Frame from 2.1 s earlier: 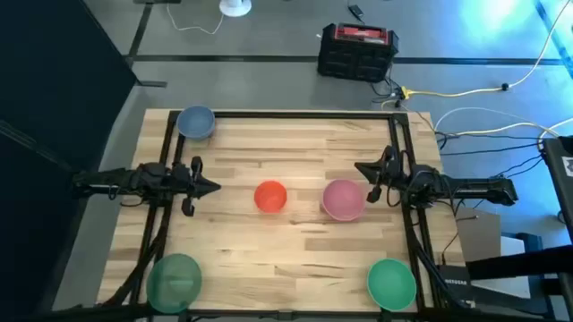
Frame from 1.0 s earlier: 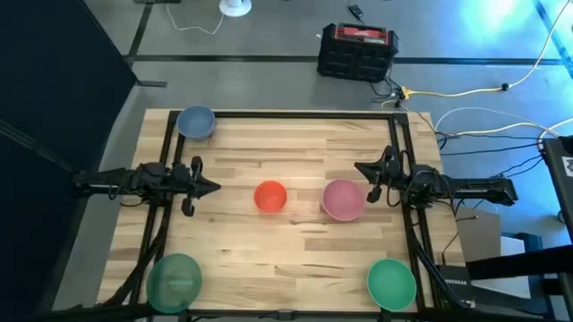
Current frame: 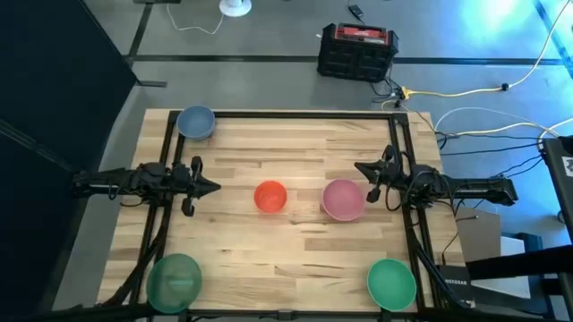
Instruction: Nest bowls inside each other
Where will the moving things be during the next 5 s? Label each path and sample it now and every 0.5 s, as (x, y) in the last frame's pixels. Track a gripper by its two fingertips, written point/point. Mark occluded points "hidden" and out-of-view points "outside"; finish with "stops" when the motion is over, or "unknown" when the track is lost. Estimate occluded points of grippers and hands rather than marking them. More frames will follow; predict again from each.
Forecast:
robot's left gripper: (220, 187)/(220, 187) (219, 183)/(219, 183) (219, 180)/(219, 180) (220, 178)/(220, 178) (219, 182)/(218, 182) (206, 212)/(206, 219) (190, 247)/(183, 258) (195, 257)/(190, 268) (201, 263)/(196, 274) (203, 264)/(198, 272) (201, 264)/(199, 268)

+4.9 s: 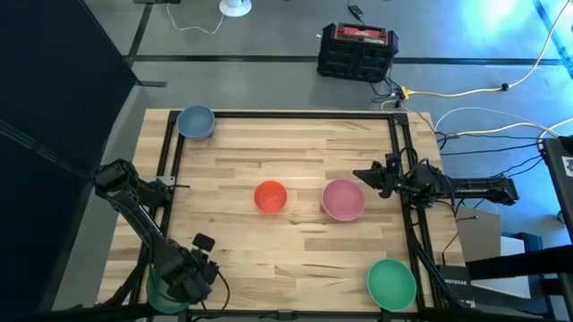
translucent green bowl: (174, 284) (178, 291) (218, 260) (276, 200) (293, 166) (289, 155) (280, 156) (277, 159) stops
robot's left gripper: (202, 265)/(199, 270) (201, 262)/(201, 263) (214, 242)/(214, 242) (267, 175)/(267, 175) (280, 153)/(280, 153) (272, 148)/(272, 148) (263, 145)/(263, 145) (259, 149)/(260, 150) (259, 150)/(264, 153) (237, 140)/(243, 144) (210, 132)/(217, 136)
robot's right gripper: (353, 173)/(353, 173) (354, 172)/(354, 172) (355, 174)/(355, 174) (360, 178)/(360, 178) (362, 181)/(362, 181) (362, 183)/(362, 183) (362, 183)/(362, 183) (362, 183)/(362, 183) (362, 183)/(362, 183) (359, 184)/(359, 184) (356, 186)/(355, 183)

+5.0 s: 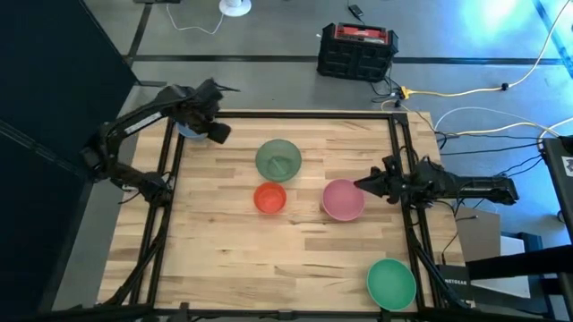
blue bowl: (196, 123) (196, 123) (196, 123) (196, 123) (196, 123) (196, 123) (196, 123) (195, 129) (192, 135) (202, 135) (229, 136)
pink bowl: (344, 199) (344, 199) (344, 199) (344, 199) (343, 200) (342, 202) (340, 203) (337, 208) (337, 214) (332, 214) (323, 189)
robot's left gripper: (210, 132)/(217, 136) (200, 135)/(209, 138) (195, 130)/(206, 134) (195, 130)/(206, 135) (194, 131)/(204, 138) (196, 133)/(206, 141) (200, 138)/(209, 147) (202, 144)/(205, 147) (203, 149)/(203, 149) (212, 151)/(212, 151) (231, 156)/(231, 156)
robot's right gripper: (356, 186)/(355, 183) (361, 188)/(366, 182) (349, 193)/(357, 185) (351, 194)/(359, 186) (350, 195)/(358, 186) (348, 197)/(356, 189) (348, 200)/(355, 193) (351, 199)/(352, 198) (349, 201)/(349, 201) (342, 196)/(342, 196) (332, 173)/(332, 173)

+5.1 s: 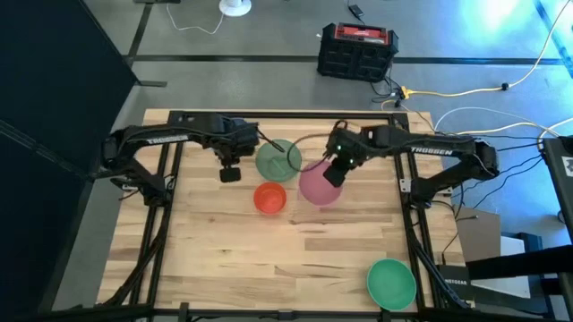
blue bowl: (235, 137) (267, 146) (278, 150) (282, 155) (277, 156) stops
pink bowl: (321, 183) (328, 160) (336, 148) (340, 145) (342, 147) (342, 147) (339, 148) (330, 152) (304, 155) (279, 151) (280, 150)
robot's left gripper: (235, 158)/(235, 158) (256, 164)/(256, 164) (268, 165)/(268, 165) (268, 169)/(268, 169) (264, 169)/(264, 169) (267, 167)/(265, 172) (266, 164)/(263, 172) (247, 153)/(248, 164) (217, 157)/(221, 166) (214, 173)/(217, 182) (216, 181)/(218, 190)
robot's right gripper: (333, 166)/(333, 166) (342, 145)/(342, 145) (350, 135)/(350, 135) (354, 133)/(354, 133) (355, 134)/(355, 134) (355, 134)/(355, 134) (354, 135)/(354, 135) (339, 137)/(339, 137) (315, 142)/(315, 142) (295, 139)/(295, 139) (291, 137)/(291, 137)

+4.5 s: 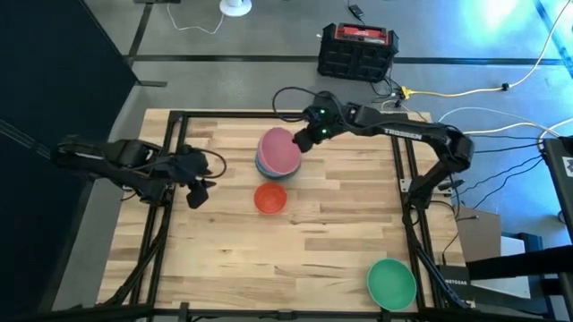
robot's left gripper: (214, 173)/(217, 182) (216, 181)/(218, 190) (222, 181)/(225, 190) (223, 181)/(225, 190) (222, 181)/(225, 190) (222, 180)/(225, 189) (222, 180)/(225, 189) (223, 181)/(225, 190) (234, 189)/(237, 198) (247, 201)/(251, 209) (248, 203)/(255, 209)
robot's right gripper: (295, 139)/(295, 139) (291, 137)/(291, 137) (294, 139)/(294, 139) (296, 139)/(296, 139) (296, 146)/(296, 146) (299, 152)/(299, 152) (293, 153)/(294, 153) (293, 156)/(297, 155) (301, 162)/(309, 158) (333, 184)/(341, 174) (371, 225)/(376, 211)

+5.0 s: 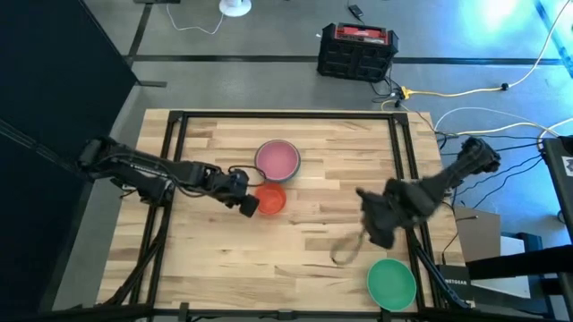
small red bowl: (269, 199) (269, 199) (269, 199) (269, 199) (269, 199) (269, 199) (269, 200) (269, 204) (269, 211) (269, 233) (240, 257)
opaque green bowl: (391, 284) (391, 284) (391, 284) (391, 284) (391, 284) (391, 283) (392, 282) (394, 282) (394, 284) (386, 293) (349, 272)
robot's left gripper: (248, 203)/(255, 209) (246, 199)/(258, 205) (250, 198)/(262, 204) (252, 199)/(264, 205) (252, 199)/(264, 206) (251, 201)/(262, 206) (255, 201)/(259, 203) (257, 202)/(257, 202) (258, 207)/(258, 207) (259, 222)/(259, 222) (242, 235)/(242, 235)
robot's right gripper: (371, 225)/(376, 211) (402, 252)/(403, 236) (402, 267)/(403, 252) (400, 272)/(402, 258) (398, 270)/(400, 257) (396, 269)/(398, 257) (396, 265)/(397, 259) (395, 264)/(396, 262) (395, 266)/(395, 266) (389, 273)/(389, 273) (347, 256)/(347, 256)

